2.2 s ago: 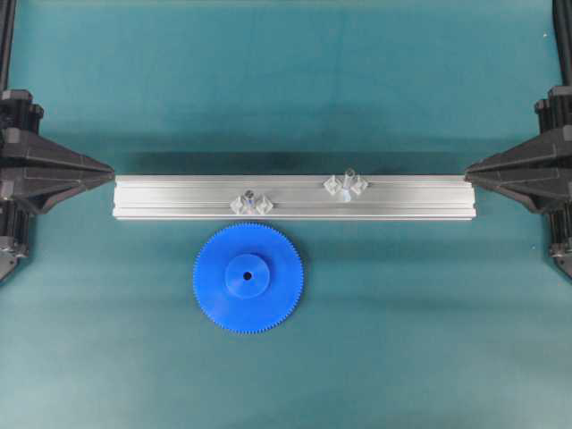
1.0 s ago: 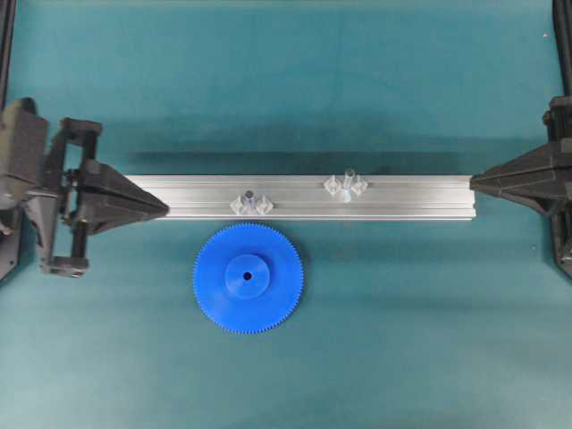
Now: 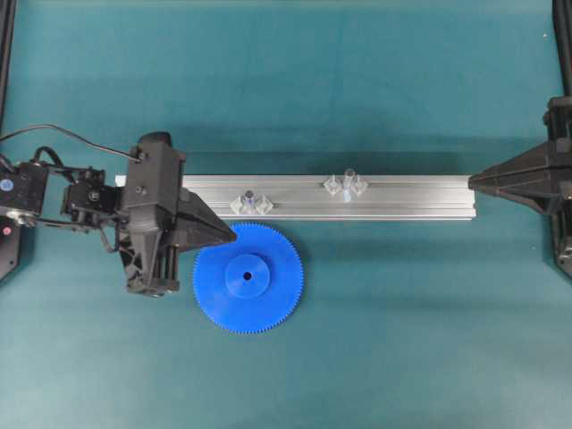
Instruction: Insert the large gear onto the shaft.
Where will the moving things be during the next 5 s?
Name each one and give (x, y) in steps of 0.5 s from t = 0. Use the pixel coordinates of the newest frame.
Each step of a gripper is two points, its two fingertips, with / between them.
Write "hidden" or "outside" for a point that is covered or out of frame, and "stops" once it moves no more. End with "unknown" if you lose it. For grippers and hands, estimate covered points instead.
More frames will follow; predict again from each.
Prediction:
robot's left gripper: (224, 239)/(224, 243) (235, 248)/(234, 252) (247, 265)/(246, 269) (250, 270)/(249, 274) (242, 276)/(242, 279) (245, 277)/(245, 281) (246, 276)/(246, 280) (248, 260)/(244, 298) (250, 248)/(245, 309) stops

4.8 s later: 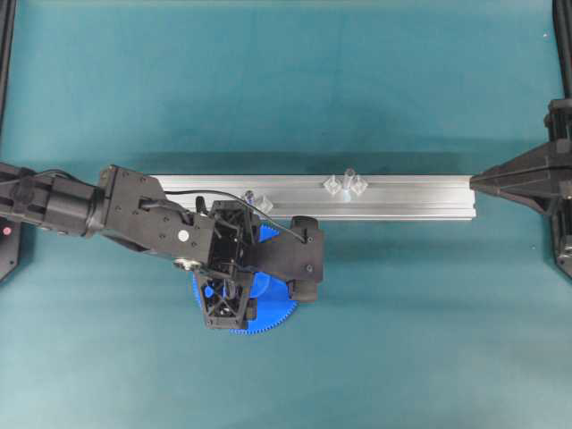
large blue gear: (248, 278) (248, 278) (248, 278) (248, 278) (248, 278) (248, 277) (248, 277) (254, 276) (267, 271) (281, 257) (295, 241)
robot's left gripper: (248, 248)/(244, 307) (251, 247)/(248, 305) (251, 248)/(247, 306) (251, 248)/(247, 306) (251, 248)/(247, 306) (251, 254)/(247, 302) (252, 254)/(248, 302) (258, 248)/(254, 297) (272, 245)/(267, 295) (290, 226)/(284, 278) (301, 208)/(294, 261)

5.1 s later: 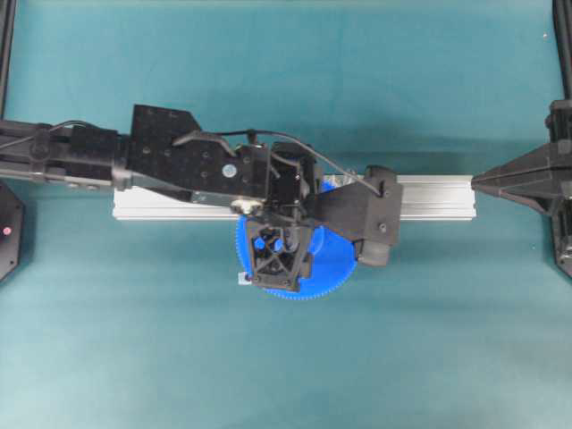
large blue gear: (297, 239) (310, 220) (325, 193) (337, 180) (356, 170) (357, 165) (359, 160) (353, 169) stops
robot's left gripper: (304, 206)/(297, 259) (319, 186)/(310, 240) (332, 160)/(323, 213) (345, 148)/(337, 201) (364, 140)/(357, 191) (366, 138)/(360, 188) (367, 131)/(363, 181) (363, 142)/(358, 191) (357, 148)/(354, 196) (356, 147)/(353, 195) (353, 146)/(350, 195)

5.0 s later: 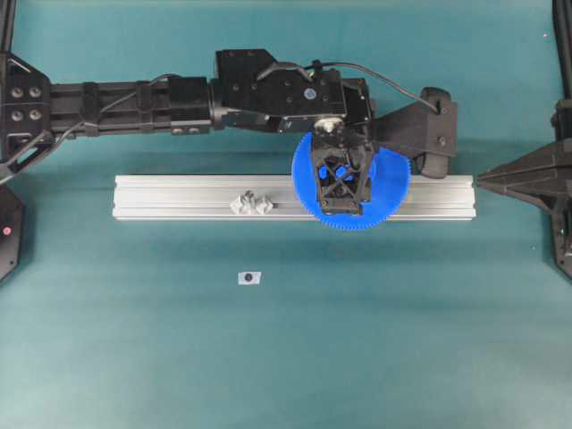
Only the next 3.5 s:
robot's left gripper: (353, 147)/(350, 195) (353, 146)/(349, 195) (351, 147)/(347, 195) (351, 147)/(347, 196) (349, 141)/(344, 200) (363, 131)/(358, 192) stops

